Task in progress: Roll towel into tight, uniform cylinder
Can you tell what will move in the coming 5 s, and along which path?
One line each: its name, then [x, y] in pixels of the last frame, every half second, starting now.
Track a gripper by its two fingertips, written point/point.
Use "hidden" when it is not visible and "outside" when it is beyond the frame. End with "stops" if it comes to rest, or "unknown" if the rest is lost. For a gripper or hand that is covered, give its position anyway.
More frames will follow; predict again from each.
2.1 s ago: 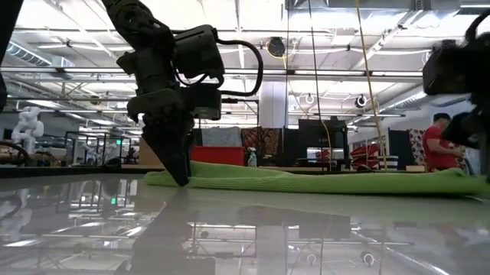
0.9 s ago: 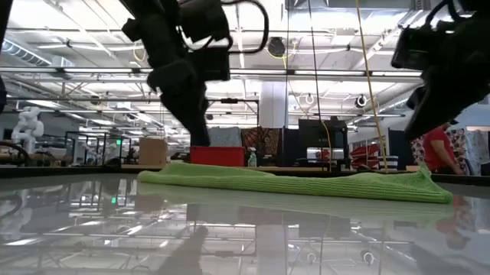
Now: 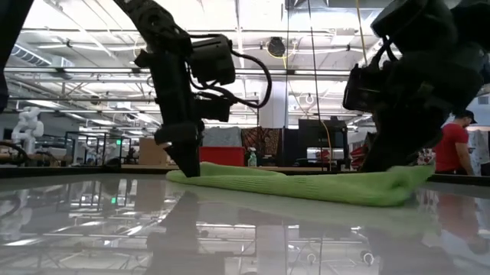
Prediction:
green towel: [300, 184] [273, 181] [269, 180] [271, 181] [268, 177] [277, 177] [263, 179] [250, 180] [211, 181] [220, 173] [223, 180]
robot's left gripper: [193, 181]/[191, 186] [217, 147]/[219, 152] [246, 165]/[246, 166] [241, 183]/[241, 186] [242, 183]/[244, 185] [244, 181]/[246, 184] [248, 154]/[250, 154] [252, 161]/[255, 158] [258, 183]/[261, 181] [263, 181]/[268, 178] [268, 175]/[274, 170]
robot's right gripper: [358, 179]/[355, 187] [344, 111]/[339, 125] [366, 178]/[363, 181] [330, 179]/[327, 182] [335, 146]/[328, 159] [342, 151]/[336, 164] [339, 161]/[335, 167] [319, 168]/[313, 176] [281, 161]/[273, 176] [259, 122]/[252, 138] [295, 99]/[287, 113]

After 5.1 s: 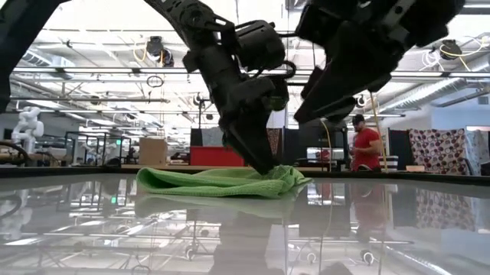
robot's left gripper: [265, 170]/[270, 166] [269, 125]/[269, 116] [258, 124]/[253, 119] [276, 112]/[274, 108] [285, 141]/[281, 139] [287, 165]/[291, 169] [279, 168]/[284, 169] [281, 170]/[283, 172] [280, 177]/[283, 179] [287, 179]/[287, 179] [246, 154]/[246, 154]
robot's right gripper: [305, 107]/[297, 117] [341, 146]/[333, 151] [397, 186]/[386, 187] [407, 187]/[395, 188] [401, 183]/[391, 185] [400, 181]/[389, 184] [396, 178]/[386, 181] [396, 177]/[386, 180] [392, 176]/[382, 179] [391, 176]/[381, 179] [397, 178]/[387, 180]

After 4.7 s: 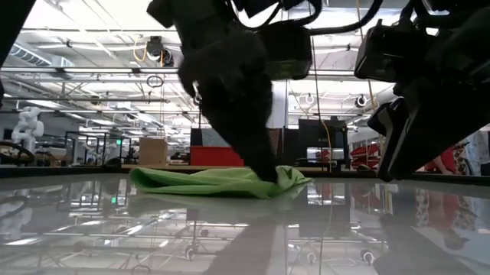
green towel: [220, 182] [213, 179] [214, 176] [208, 187] [210, 187] [210, 187] [210, 187] [210, 188] [210, 189] [219, 188] [237, 187]
robot's left gripper: [273, 177]/[273, 177] [251, 152]/[251, 152] [257, 147]/[257, 147] [254, 189]/[252, 188] [278, 179]/[263, 169] [225, 144]/[201, 134] [162, 172]/[131, 170] [141, 183]/[99, 194] [153, 186]/[115, 200] [153, 186]/[112, 200] [174, 172]/[136, 185]
robot's right gripper: [392, 177]/[382, 179] [394, 178]/[384, 180] [339, 176]/[340, 178] [311, 164]/[313, 167] [337, 164]/[336, 165] [367, 114]/[351, 121] [358, 78]/[323, 86] [312, 132]/[277, 130] [303, 219]/[280, 207] [296, 213]/[296, 213] [309, 186]/[309, 186]

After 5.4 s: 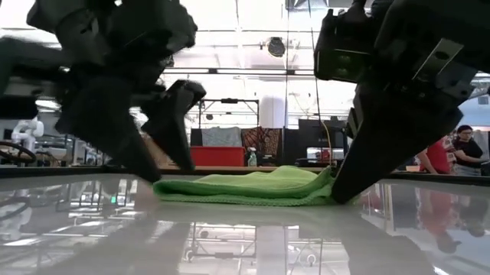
green towel: [253, 188] [255, 189] [257, 189] [283, 181] [284, 180] [279, 182] [283, 185] [287, 185] [285, 186] [281, 189] [272, 185]
robot's left gripper: [191, 171]/[160, 181] [183, 177]/[151, 186] [178, 193]/[164, 198] [182, 178]/[182, 178] [182, 153]/[182, 153] [173, 160]/[173, 160] [187, 186]/[187, 186] [192, 190]/[192, 190] [194, 195]/[194, 195] stops
robot's right gripper: [338, 198]/[338, 198] [336, 193]/[336, 193] [341, 195]/[341, 195] [372, 192]/[372, 192] [422, 188]/[422, 188] [405, 121]/[392, 143] [436, 125]/[385, 126] [474, 146]/[407, 133] [398, 160]/[343, 139] [372, 208]/[332, 191] [354, 196]/[323, 181]

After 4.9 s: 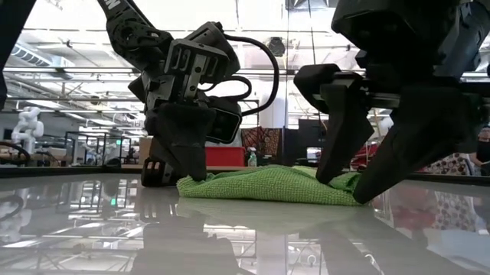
green towel: [273, 186] [271, 183] [269, 180] [269, 180] [269, 180] [270, 183] [271, 187] [277, 187] [285, 177] [290, 169] [288, 180]
robot's left gripper: [191, 196]/[191, 196] [189, 193]/[190, 193] [193, 148]/[193, 129] [203, 84]/[175, 66] [218, 130]/[192, 129] [204, 166]/[180, 170] [197, 190]/[169, 194] [202, 193]/[192, 196] [184, 175]/[184, 174] [198, 145]/[198, 145] [188, 172]/[188, 172]
robot's right gripper: [354, 196]/[322, 181] [361, 203]/[333, 191] [338, 198]/[337, 197] [342, 201]/[342, 201] [340, 201]/[340, 201] [340, 200]/[340, 200] [339, 200]/[339, 200] [343, 198]/[342, 198] [366, 195]/[364, 196] [398, 152]/[366, 158] [419, 119]/[370, 114]

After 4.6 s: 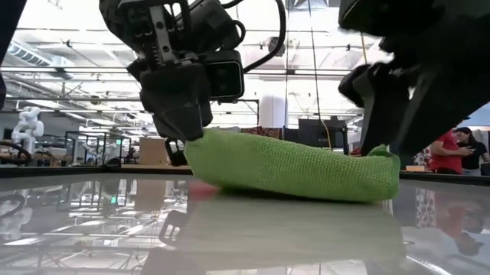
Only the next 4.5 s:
green towel: [291, 168] [288, 182] [289, 182] [287, 184] [273, 185] [257, 186] [266, 187] [286, 182] [278, 177] [266, 164]
robot's left gripper: [196, 141]/[196, 141] [186, 181]/[186, 181] [184, 185]/[184, 185] [183, 188]/[183, 188] [174, 190]/[174, 189] [147, 189]/[147, 186] [127, 202]/[123, 194] [175, 149]/[154, 129] [182, 143]/[148, 132] [171, 197]/[146, 192]
robot's right gripper: [406, 149]/[370, 154] [417, 123]/[371, 116] [408, 145]/[364, 133] [415, 214]/[370, 189] [364, 210]/[352, 201] [359, 216]/[359, 216] [391, 205]/[391, 205] [400, 190]/[400, 190] [383, 177]/[383, 177] [342, 125]/[342, 125]

